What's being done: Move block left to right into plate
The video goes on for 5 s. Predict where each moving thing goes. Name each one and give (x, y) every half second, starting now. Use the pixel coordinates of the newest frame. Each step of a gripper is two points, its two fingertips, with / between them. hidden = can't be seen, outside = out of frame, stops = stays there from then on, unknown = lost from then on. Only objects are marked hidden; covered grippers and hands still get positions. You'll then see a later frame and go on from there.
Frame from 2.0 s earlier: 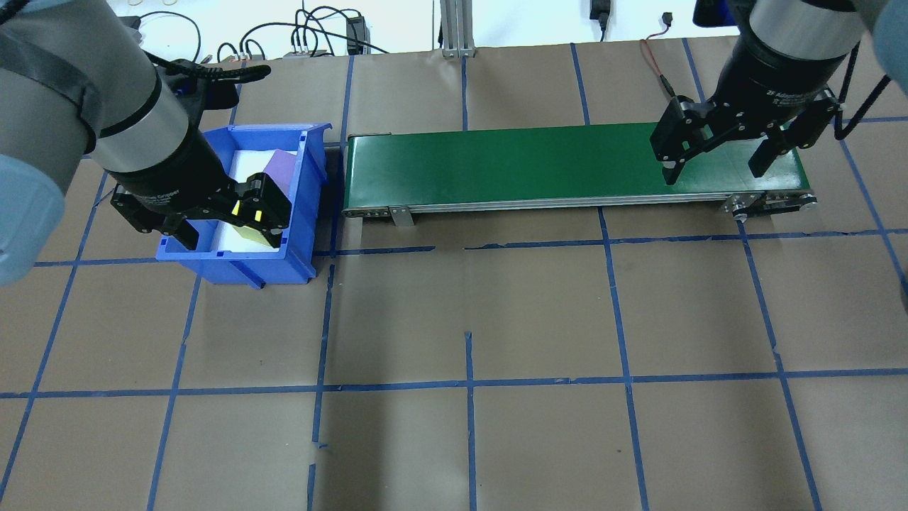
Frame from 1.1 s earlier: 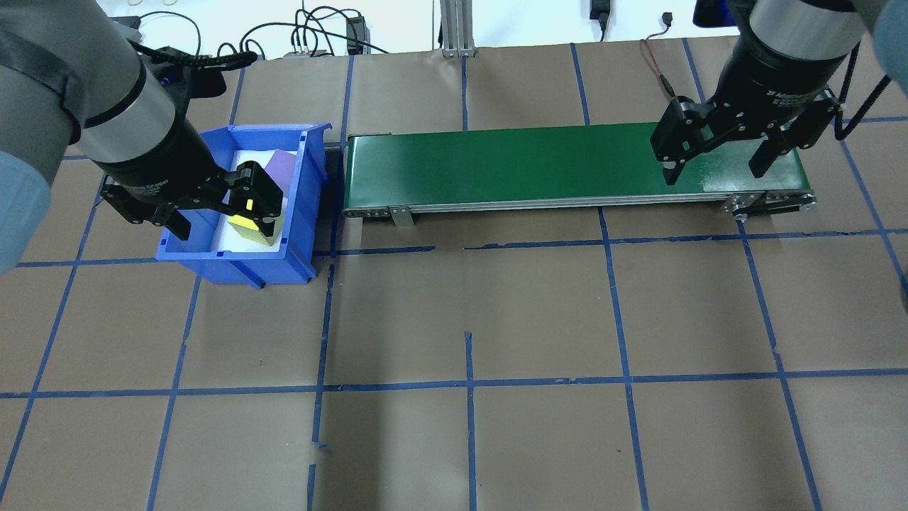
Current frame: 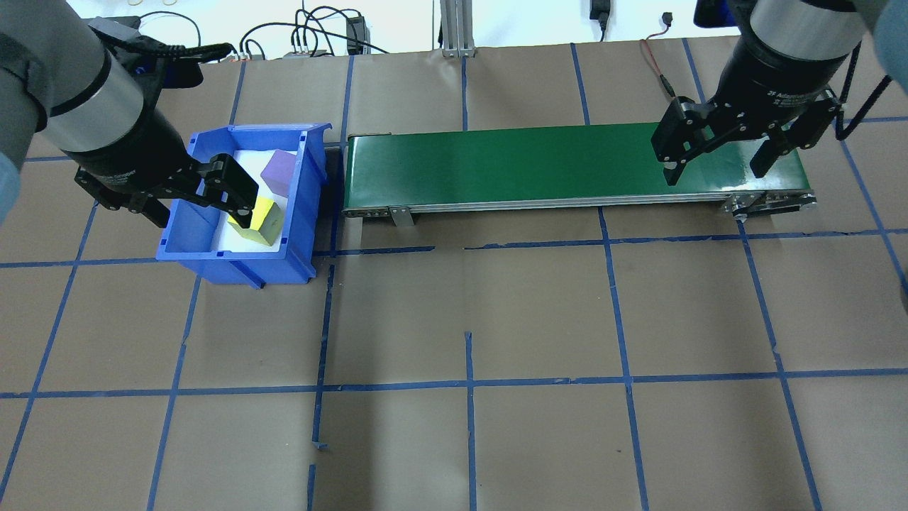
yellow block: (255, 220) (255, 220) (255, 220) (255, 220) (255, 220) (255, 220) (255, 220) (253, 219) (252, 203) (255, 165) (278, 153)
robot's left gripper: (169, 221)/(246, 222) (174, 222)/(250, 224) (197, 202)/(262, 209) (183, 192)/(240, 201) (196, 191)/(249, 198) (215, 206)/(264, 213) (227, 216)/(273, 223) (242, 217)/(267, 222) (237, 200)/(262, 205) (225, 157)/(254, 164) (290, 147)/(321, 150)

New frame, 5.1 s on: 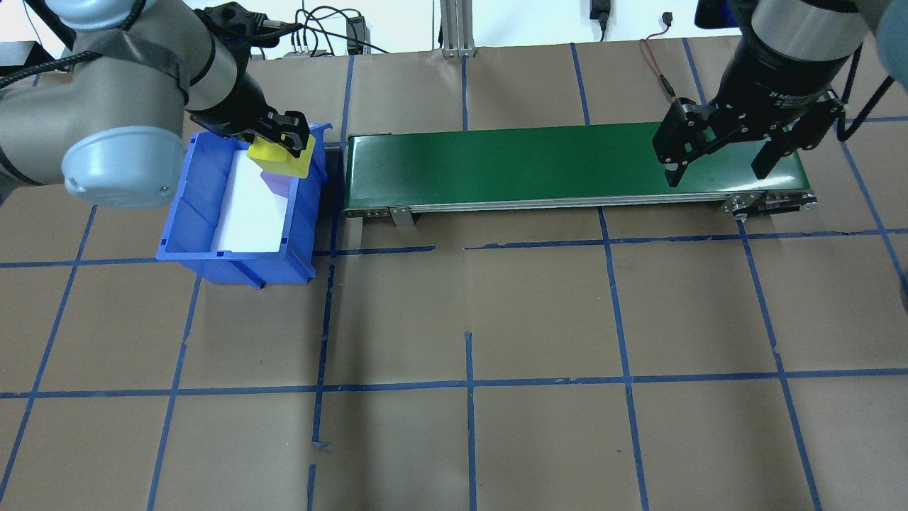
yellow block: (281, 153) (367, 156) (380, 158) (400, 160) (421, 158) (436, 158) (456, 157) (473, 156) (495, 156) (514, 154) (530, 153)
robot's left gripper: (298, 147)/(328, 150) (358, 154)/(385, 155) (351, 152)/(401, 153) (328, 138)/(381, 139) (248, 121)/(304, 122) (218, 137)/(271, 146) (227, 154)/(275, 167) (236, 162)/(281, 173) (242, 167)/(286, 176) stops

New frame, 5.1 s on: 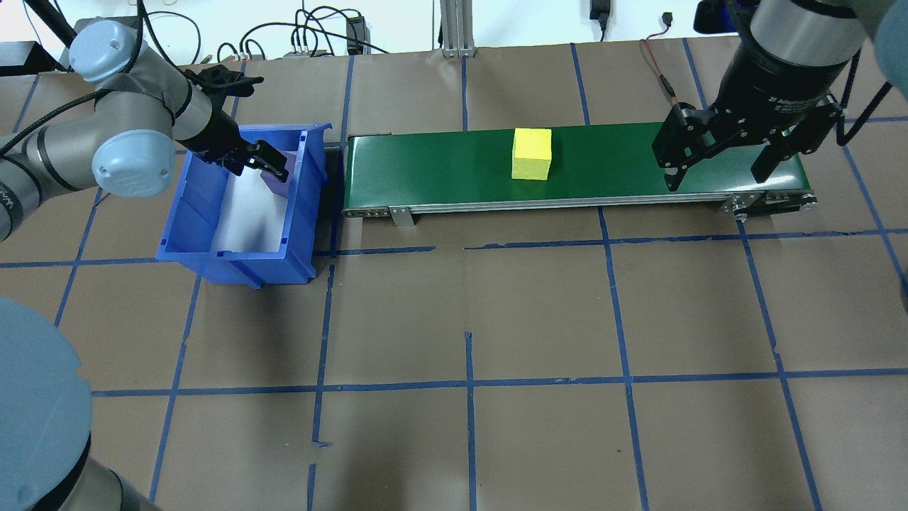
yellow block: (532, 153) (554, 153) (574, 152) (593, 151) (612, 150) (632, 149) (652, 148) (668, 148) (686, 148) (703, 146) (752, 156)
robot's left gripper: (244, 169)/(286, 175) (243, 165)/(284, 171) (244, 161)/(285, 166) (247, 160)/(287, 164) (256, 166)/(294, 170) (258, 171)/(296, 174) (257, 169)/(295, 173) (254, 169)/(293, 172) (257, 176)/(295, 179) stops
robot's right gripper: (672, 184)/(754, 177) (689, 169)/(770, 166) (729, 170)/(809, 172) (726, 170)/(805, 171) (715, 158)/(789, 157) (692, 126)/(753, 124) (666, 121)/(721, 127) (672, 122)/(726, 130) (669, 144)/(717, 149) (698, 149)/(707, 149) (745, 153)/(755, 153)

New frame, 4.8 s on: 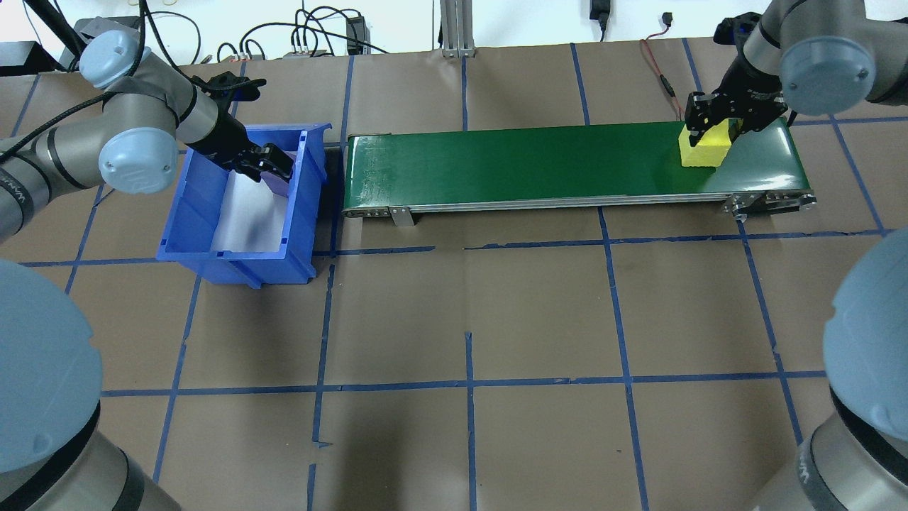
yellow block: (705, 143) (817, 181) (907, 234) hidden hidden hidden hidden hidden hidden hidden hidden
purple block: (281, 173) (275, 166) (266, 140) (274, 119) (323, 133) (354, 159) (376, 178) (402, 182) (424, 180) (442, 179) (463, 179)
robot's left gripper: (264, 177)/(292, 179) (258, 168)/(286, 171) (234, 138)/(266, 142) (248, 111)/(282, 117) (300, 130)/(332, 138) (333, 142)/(369, 151) (332, 145)/(375, 153) (299, 135)/(347, 146) (237, 176)/(296, 191) (216, 193)/(280, 209) (177, 192)/(250, 208)
robot's right gripper: (711, 144)/(720, 144) (829, 181)/(841, 181) outside outside outside outside outside (857, 239)/outside (743, 198)/(797, 203) (676, 188)/(729, 183) (681, 182)/(734, 176)

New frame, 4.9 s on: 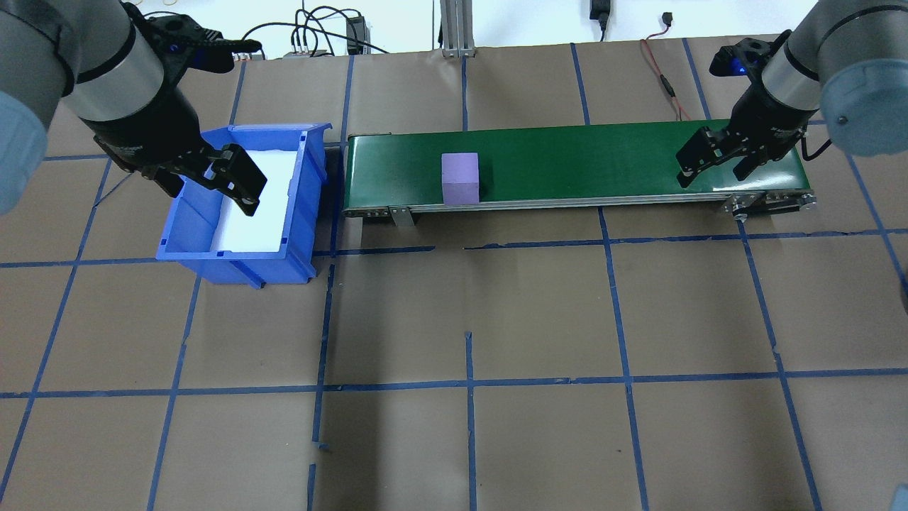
purple block: (460, 179) (479, 178) (491, 176) (519, 176) (535, 175) (554, 174) (573, 172) (599, 172) (620, 171) (640, 170) (652, 170)
robot's left gripper: (182, 192)/(252, 209) (167, 202)/(246, 206) (167, 205)/(246, 207) stops
robot's right gripper: (682, 183)/(735, 177) (674, 177)/(726, 173) (668, 167)/(719, 166) (661, 153)/(712, 156) (653, 158)/(702, 162) (649, 160)/(698, 164) (643, 158)/(690, 163) (638, 152)/(685, 157) (635, 150)/(681, 155) (628, 160)/(672, 166) (628, 164)/(672, 169)

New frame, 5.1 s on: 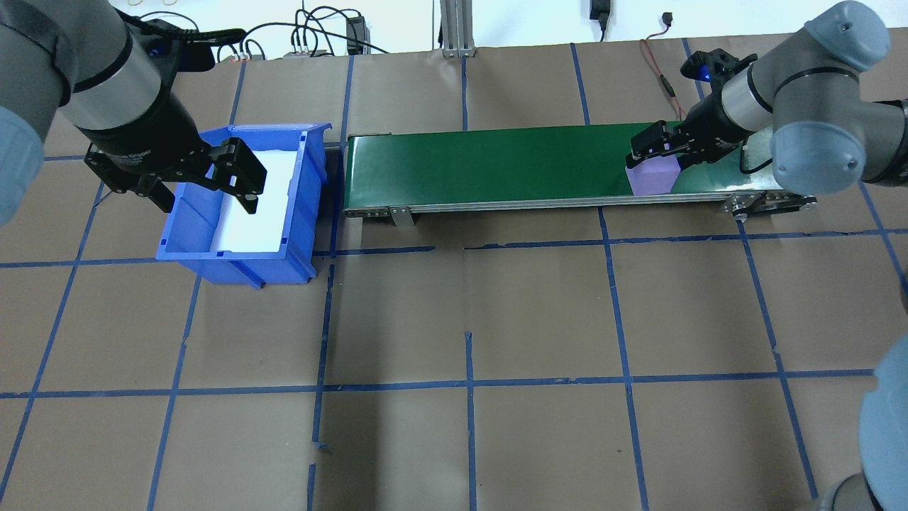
purple block: (653, 170) (670, 166) (708, 160) (782, 171) (902, 224) hidden hidden hidden hidden hidden hidden
robot's right gripper: (629, 164)/(673, 168) (654, 167)/(679, 168) (698, 165)/(712, 167) (822, 185)/(838, 188) outside outside outside outside (897, 199)/outside (756, 156)/(848, 160) (662, 180)/(753, 177)

